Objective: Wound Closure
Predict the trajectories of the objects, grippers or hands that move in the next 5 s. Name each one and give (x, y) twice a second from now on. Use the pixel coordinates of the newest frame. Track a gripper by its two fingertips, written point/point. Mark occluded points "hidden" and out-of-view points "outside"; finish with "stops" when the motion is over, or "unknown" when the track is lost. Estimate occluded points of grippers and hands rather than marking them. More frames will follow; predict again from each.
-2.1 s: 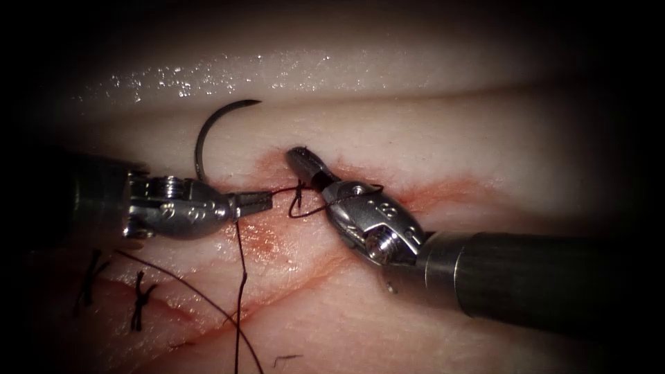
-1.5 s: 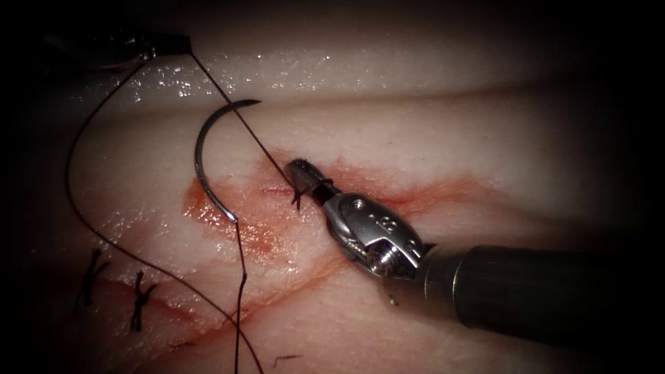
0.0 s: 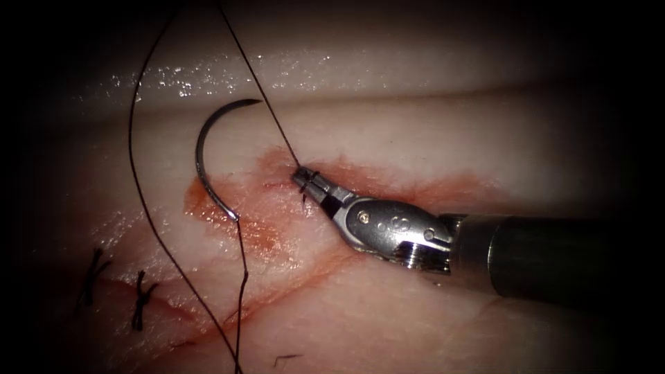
black suture thread: (208, 185) (203, 187) (204, 186) (206, 185) (201, 184) (197, 183) (196, 183) (197, 182) (200, 180) (217, 173) (242, 164)
short black thread piece: hidden hidden hidden hidden hidden (283, 195) (288, 199) (290, 201) (290, 201) (290, 210) (286, 217)
right gripper: (294, 177)/(301, 167) (293, 187)/(299, 178) (300, 199)/(307, 190) (308, 212)/(314, 203) (298, 241)/(321, 208) (291, 243)/(324, 197) (287, 205)/(319, 159) (273, 176)/(307, 132) (246, 165)/(281, 124) (230, 155)/(253, 128) (239, 158)/(256, 136)

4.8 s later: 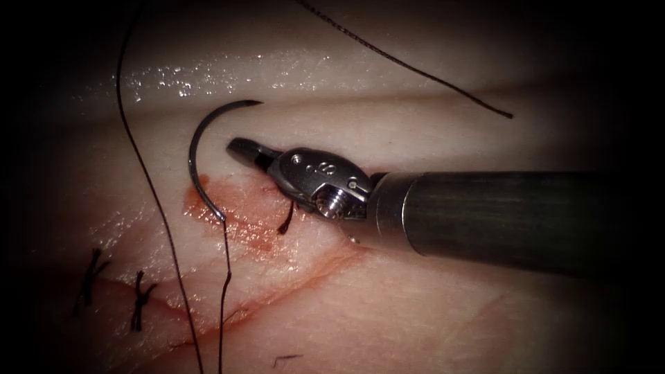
black suture thread: (243, 164) (241, 164) (199, 195) (183, 192) (179, 199) (175, 206) stops
short black thread piece: (286, 222) (286, 209) (286, 209) (286, 209) (286, 209) (286, 209) (286, 209) (286, 209) (286, 209) (286, 209) (287, 201)
left gripper: outside outside outside (152, 35)/(151, 42) (132, 82)/(131, 88) (118, 106)/(117, 113) (109, 109)/(108, 115) (101, 111)/(100, 117) (174, 140)/(180, 164) (247, 169)/(260, 211) (280, 181)/(289, 210)
right gripper: (229, 149)/(235, 140) (256, 172)/(288, 129) (357, 177)/(369, 159) (379, 192)/(404, 154) (360, 203)/(393, 154) (353, 205)/(380, 165) (354, 203)/(370, 179) (354, 202)/(359, 193) (345, 208)/(357, 182) (336, 214)/(354, 171) (315, 222)/(331, 168)

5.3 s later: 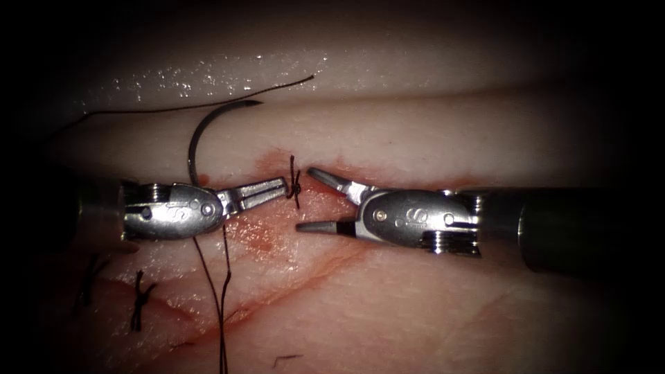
short black thread piece: (289, 193) (291, 192) (272, 210) (247, 233) (194, 257) (132, 265) (124, 251) stops
left gripper: (284, 181)/(286, 191) (287, 185)/(290, 196) (268, 203)/(272, 214) (244, 223)/(247, 235) (191, 247)/(194, 258) (129, 246)/(134, 266) (104, 217)/(117, 259) (72, 216)/(89, 275) (145, 161)/(170, 238) (191, 120)/(215, 199) (192, 120)/(203, 189)
right gripper: (297, 228)/(309, 170) (264, 210)/(269, 153) (264, 217)/(271, 161) (271, 231)/(283, 175) (287, 241)/(302, 185) (306, 245)/(321, 189) (316, 244)/(333, 189) (352, 241)/(371, 186) (388, 214)/(408, 158) (387, 202)/(405, 146) (378, 210)/(395, 152)

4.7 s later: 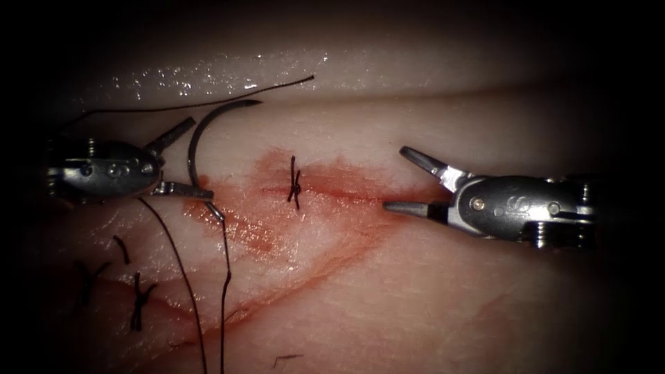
curved suture needle: (211, 153) (211, 153) (211, 152) (211, 151) (215, 152) (219, 139) (226, 120) (237, 113) (247, 117) (257, 125) (285, 130)
black suture thread: (164, 206) (164, 206) (164, 206) (165, 206) (169, 205) (183, 203) (201, 199) (212, 198) (218, 201) (222, 204) (231, 205)
left gripper: (193, 121)/(213, 195) (191, 119)/(196, 184) (193, 114)/(184, 169) (212, 102)/(196, 144) (221, 123)/(207, 152) (216, 132)/(210, 153) (216, 119)/(219, 137) (224, 109)/(229, 126) (233, 113)/(238, 130) (241, 119)/(247, 136) (241, 122)/(252, 148)
right gripper: (384, 206)/(401, 150) (374, 212)/(391, 154) (365, 218)/(383, 158) (362, 221)/(379, 162) (360, 223)/(378, 165) (356, 219)/(374, 167) (360, 221)/(375, 181) (319, 242)/(353, 174) (289, 236)/(331, 168) (276, 205)/(320, 155) (295, 187)/(332, 150)

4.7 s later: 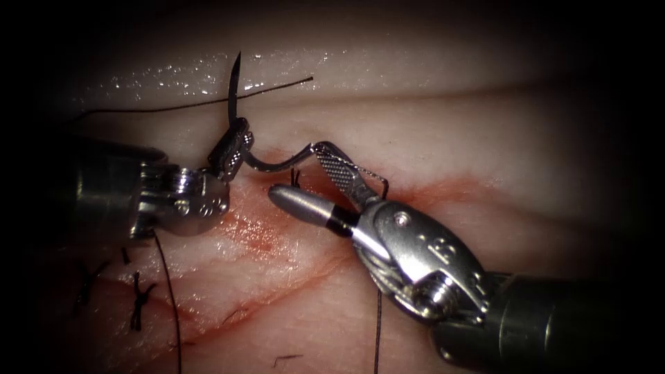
curved suture needle: (261, 128) (302, 132) (342, 136) (342, 149) (316, 168) (289, 187) (269, 191) (262, 187) (264, 187) (281, 192) (307, 200)
black suture thread: (223, 205) (236, 205) (249, 206) (253, 208) (249, 211) (246, 214) (242, 216) (239, 216) (246, 215) (250, 210) (243, 208)
left gripper: (244, 121)/(250, 137) (239, 123)/(253, 156) (234, 126)/(255, 174) (243, 130)/(254, 196) (263, 136)/(251, 220) (283, 141)/(248, 244) (286, 147)/(243, 232) (272, 182)/(246, 223) (277, 190)/(267, 209) (303, 191)/(299, 211) (343, 185)/(348, 206)
right gripper: (271, 191)/(317, 146) (311, 185)/(342, 153) (351, 178)/(368, 159) (360, 192)/(368, 175) (349, 219)/(351, 198) (338, 246)/(334, 221) (321, 256)/(316, 231) (315, 256)/(309, 231) (322, 265)/(321, 215) (356, 269)/(375, 195) (384, 248)/(430, 186)

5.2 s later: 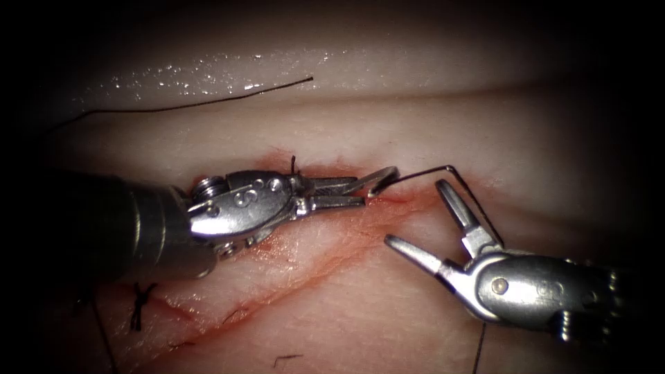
curved suture needle: (317, 204) (322, 208) (322, 210) (328, 212) (370, 204) (411, 185) (396, 173) (379, 162) (360, 158) (349, 161) (334, 183)
black suture thread: (241, 209) (233, 208) (230, 208) (231, 208) (239, 207) (243, 203) (232, 201) (221, 199) (214, 198) (211, 200) (206, 206)
left gripper: (357, 182)/(365, 202) (363, 184)/(369, 204) (362, 183)/(368, 204) (361, 182)/(369, 205) (333, 172)/(360, 230) (300, 168)/(343, 260) (324, 195)/(348, 251) (346, 221)/(353, 244) (339, 226)/(347, 252) (333, 227)/(341, 253) (324, 223)/(331, 250)
right gripper: (387, 239)/(439, 182) (370, 203)/(423, 145) (352, 189)/(412, 136) (355, 175)/(403, 138) (393, 164)/(411, 145) (409, 157)/(420, 136) (387, 147)/(396, 126) (365, 137)/(372, 116) (347, 132)/(353, 112) (337, 134)/(343, 116) (324, 152)/(329, 136)

